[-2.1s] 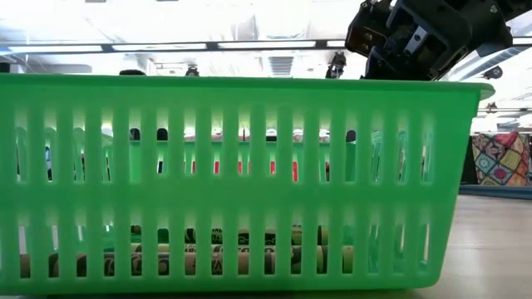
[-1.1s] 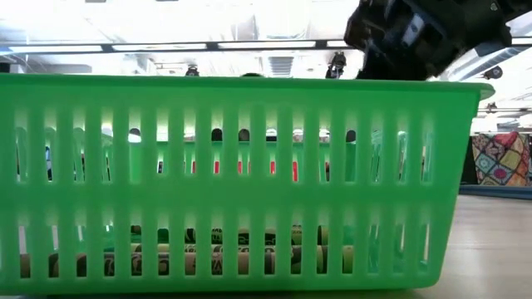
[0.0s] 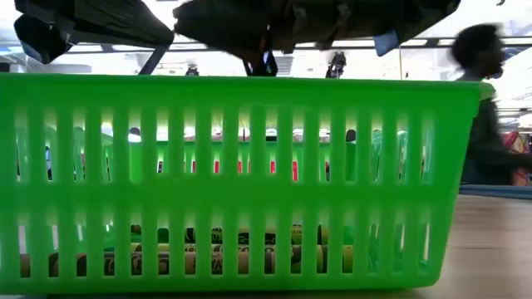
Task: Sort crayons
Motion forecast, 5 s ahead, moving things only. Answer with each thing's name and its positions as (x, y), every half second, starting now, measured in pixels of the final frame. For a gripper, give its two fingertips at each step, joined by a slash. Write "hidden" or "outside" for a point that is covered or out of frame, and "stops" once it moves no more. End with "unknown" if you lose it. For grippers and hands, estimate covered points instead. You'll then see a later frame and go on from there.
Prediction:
dark blue crayon: (152, 62) (175, 62) (178, 59) hidden hidden hidden hidden hidden hidden hidden hidden
left gripper: (173, 36)/(167, 45) (195, 32)/(188, 40) (211, 19)/(203, 27) (211, 10)/(207, 19) (212, 10)/(207, 19) outside outside outside outside outside outside
right gripper: (174, 12)/(175, 30) (180, 34)/(182, 53) (180, 32)/(184, 47) (189, 50)/(194, 62) (193, 83)/(199, 93) (175, 125)/(182, 131) (138, 158)/(145, 162) (128, 151)/(135, 156) (127, 143)/(136, 148) (140, 152)/(152, 157) (156, 145)/(168, 150)

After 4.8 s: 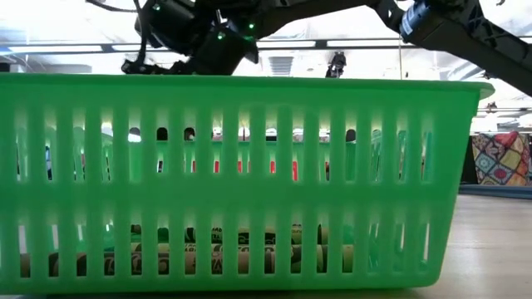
left gripper: outside outside outside outside outside outside outside (71, 112)/(54, 112) (33, 162)/(12, 162) (54, 179)/(37, 179) (85, 162)/(73, 162)
right gripper: (155, 158)/(168, 162) (156, 130)/(167, 135) (156, 183)/(170, 186) (125, 179)/(136, 182) (66, 172)/(75, 177) (69, 170)/(77, 175) (188, 115)/(199, 121) outside (367, 65)/(370, 71) (336, 57)/(338, 69) (332, 65)/(335, 75)

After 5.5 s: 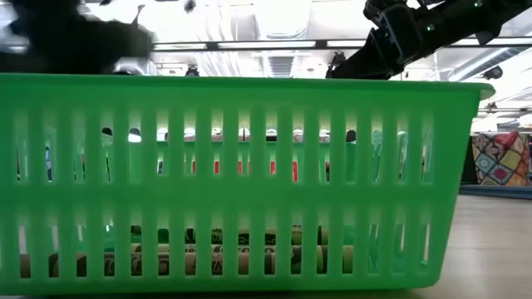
left gripper: (116, 145)/(108, 145) (250, 76)/(244, 82) (224, 103)/(215, 104) (56, 119)/(44, 119) outside outside outside outside outside (243, 71)/(237, 78) (255, 63)/(250, 70)
right gripper: (329, 72)/(333, 81) (336, 82)/(342, 91) (347, 95)/(353, 104) (348, 99)/(354, 108) (345, 99)/(352, 107) (349, 100)/(356, 108) (357, 99)/(365, 108) (336, 73)/(341, 86) (294, 30)/(296, 50) (271, 9)/(271, 32) (274, 25)/(278, 44)

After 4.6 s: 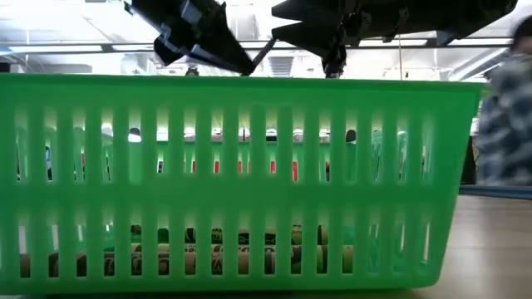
right gripper: (272, 11)/(272, 33) (275, 28)/(280, 46) (281, 39)/(288, 54) (288, 46)/(295, 59) (296, 52)/(301, 64) (298, 54)/(303, 66) (299, 56)/(303, 67) (299, 56)/(303, 67) (299, 55)/(303, 67) (300, 60)/(305, 72) (303, 66)/(308, 77)

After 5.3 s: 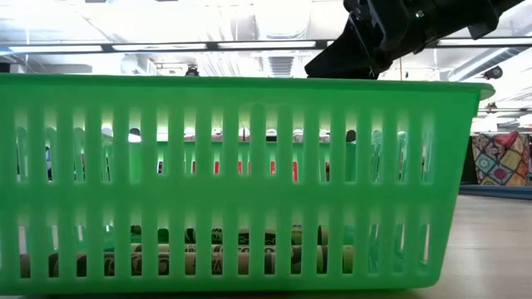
brown crayon: hidden hidden hidden (181, 26) (231, 123) (298, 252) stops
reddish brown crayon: hidden hidden hidden hidden hidden hidden hidden hidden hidden (166, 26) (234, 45)
left gripper: outside outside outside outside outside (172, 63)/(150, 72) (37, 137)/(12, 141) outside outside (186, 0)/(175, 1) (246, 9)/(239, 16)
right gripper: (305, 67)/(309, 78) (307, 71)/(312, 81) (307, 71)/(312, 81) (307, 69)/(312, 80) (308, 70)/(313, 81) (310, 73)/(315, 84) (311, 76)/(316, 86) (311, 80)/(317, 90) (312, 82)/(318, 92) stops

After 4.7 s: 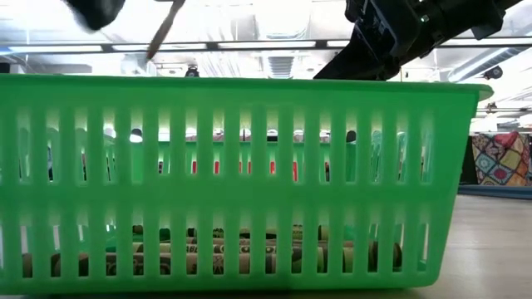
reddish brown crayon: (166, 26) (278, 58) (272, 139) (259, 209) (246, 243) stops
left gripper: (186, 0)/(175, 1) (286, 16)/(281, 26) (295, 19)/(290, 37) (289, 12)/(284, 30) (255, 8)/(250, 19) (208, 19)/(209, 30) (189, 41)/(188, 51) (176, 14)/(178, 27) (172, 20)/(173, 31) (139, 21)/(144, 31) (133, 27)/(137, 37)
right gripper: (311, 81)/(317, 91) (316, 86)/(322, 96) (323, 91)/(329, 100) (339, 95)/(346, 104) (364, 90)/(372, 100) outside (372, 0)/(372, 5) (394, 1)/(388, 17) (378, 30)/(375, 44) (395, 43)/(390, 58) (405, 52)/(400, 65)

